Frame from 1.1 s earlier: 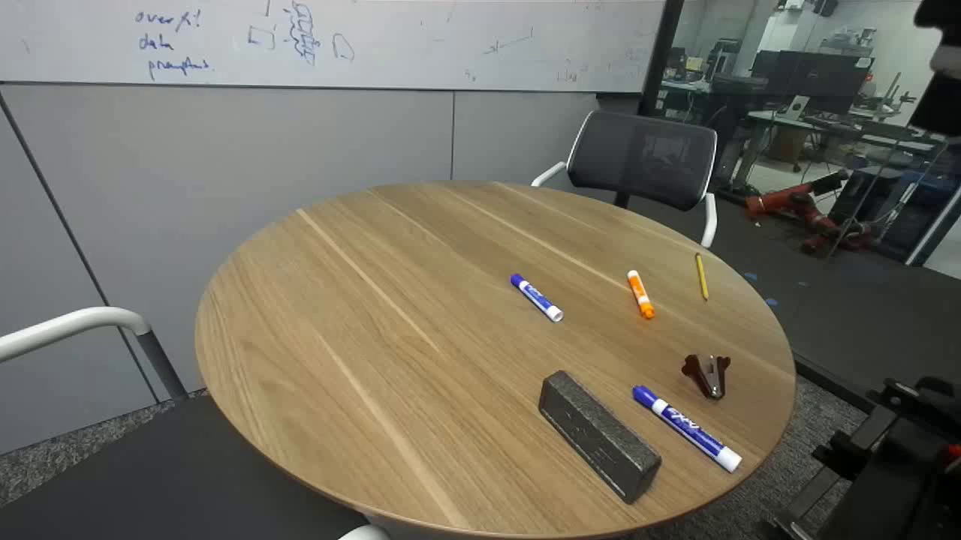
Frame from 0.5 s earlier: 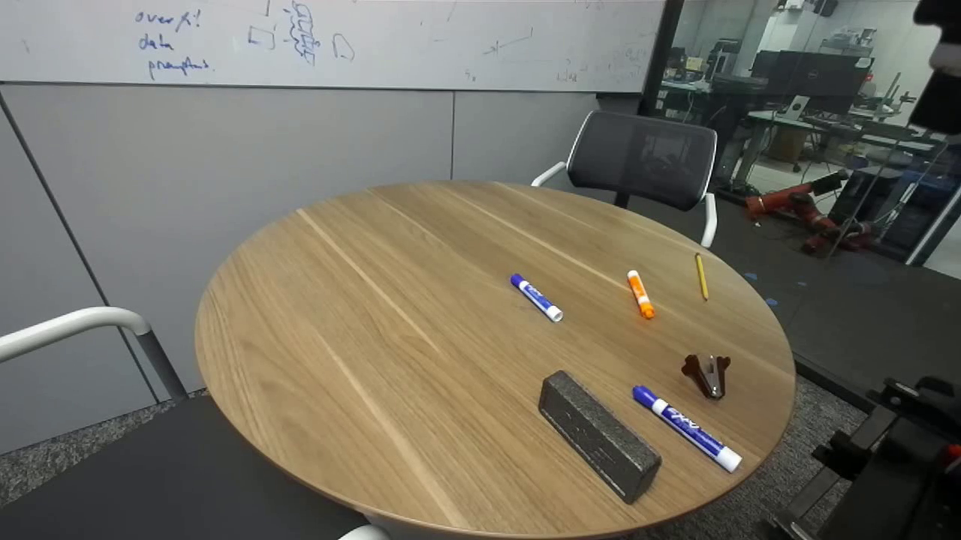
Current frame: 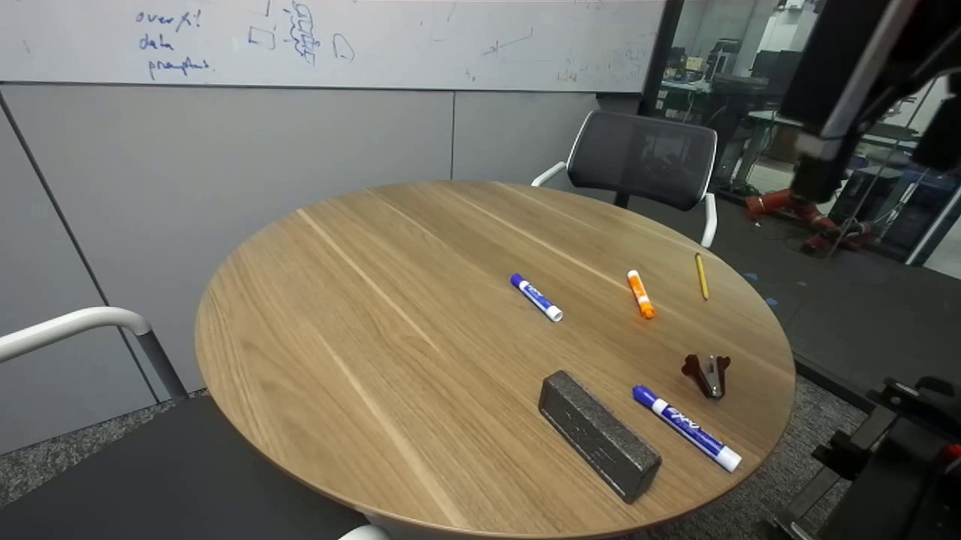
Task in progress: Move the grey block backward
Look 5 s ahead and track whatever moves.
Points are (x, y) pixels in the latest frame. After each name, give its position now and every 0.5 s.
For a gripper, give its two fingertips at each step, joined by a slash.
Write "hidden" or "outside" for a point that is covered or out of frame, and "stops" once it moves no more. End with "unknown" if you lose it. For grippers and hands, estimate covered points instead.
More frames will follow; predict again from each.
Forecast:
dark grey block: (599, 435) (599, 435) (599, 435) (599, 435) (594, 431) (551, 397) (503, 359) (455, 321) (399, 321) (385, 332) (386, 343)
gripper: (923, 170)/(810, 197) (748, 309)/(661, 323) (699, 388)/(615, 408) (622, 416)/(537, 434) (613, 407)/(531, 423) (609, 422)/(536, 439) (582, 425)/(554, 432) (474, 330)/(444, 330) (404, 307)/(378, 302) (401, 347)/(376, 342) (402, 326)/(336, 316)

